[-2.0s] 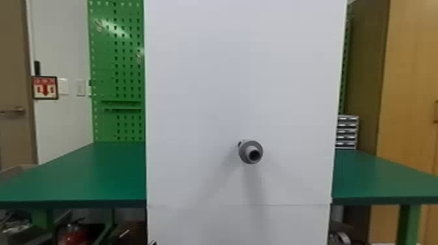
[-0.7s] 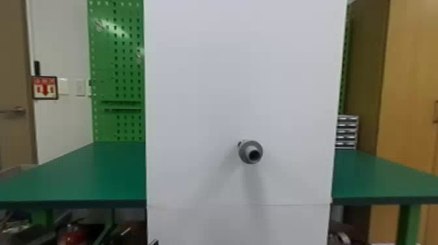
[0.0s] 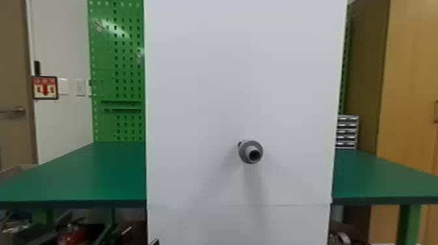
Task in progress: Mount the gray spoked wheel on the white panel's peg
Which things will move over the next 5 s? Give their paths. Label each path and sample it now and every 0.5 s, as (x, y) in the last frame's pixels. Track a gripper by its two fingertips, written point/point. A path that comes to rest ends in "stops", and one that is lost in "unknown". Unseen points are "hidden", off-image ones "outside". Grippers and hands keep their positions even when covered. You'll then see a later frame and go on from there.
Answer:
gray spoked wheel: hidden (244, 244) (236, 243) (234, 229) (240, 208) (248, 188) (255, 175) (254, 166) (252, 159) (253, 156) (255, 155)
robot's left gripper: (131, 226)/(155, 238) (132, 226)/(155, 238) (132, 226)/(156, 238) (132, 227)/(156, 239) (132, 228)/(156, 240) (134, 229)/(157, 241) (136, 229)/(160, 241) (138, 229)/(162, 242) stops
robot's right gripper: outside outside (290, 236)/(294, 236) (289, 215)/(294, 215) (296, 195)/(301, 195) (305, 177)/(309, 177) (310, 164)/(315, 164) (309, 158)/(314, 158) (306, 152)/(311, 152) (309, 150)/(314, 150) (310, 150)/(315, 150)

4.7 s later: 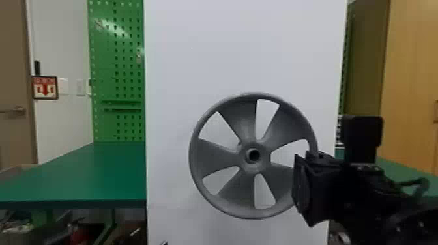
robot's right gripper: (309, 150)/(314, 150) (310, 150)/(314, 150) (311, 149)/(316, 149) (310, 148)/(315, 148) (306, 149)/(310, 149) (308, 150)/(312, 150) (306, 151)/(310, 151) (305, 149)/(309, 149) (305, 152)/(309, 152) (305, 154)/(309, 154) (301, 153)/(305, 153)

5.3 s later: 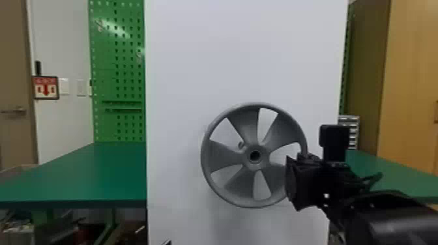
robot's right gripper: (300, 153)/(304, 153) (299, 153)/(303, 153) (297, 152)/(301, 152) (296, 153)/(300, 153) (287, 154)/(314, 155) (282, 157)/(320, 159) (280, 156)/(317, 158) (274, 161)/(313, 164) (266, 175)/(306, 175) (264, 196)/(305, 196) (269, 222)/(311, 222)

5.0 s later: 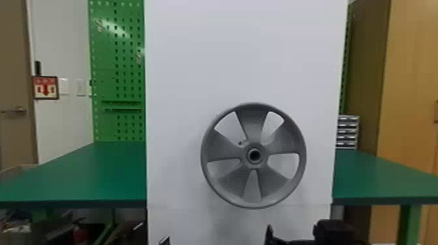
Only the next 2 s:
robot's right gripper: (269, 222)/(311, 222) outside outside outside outside

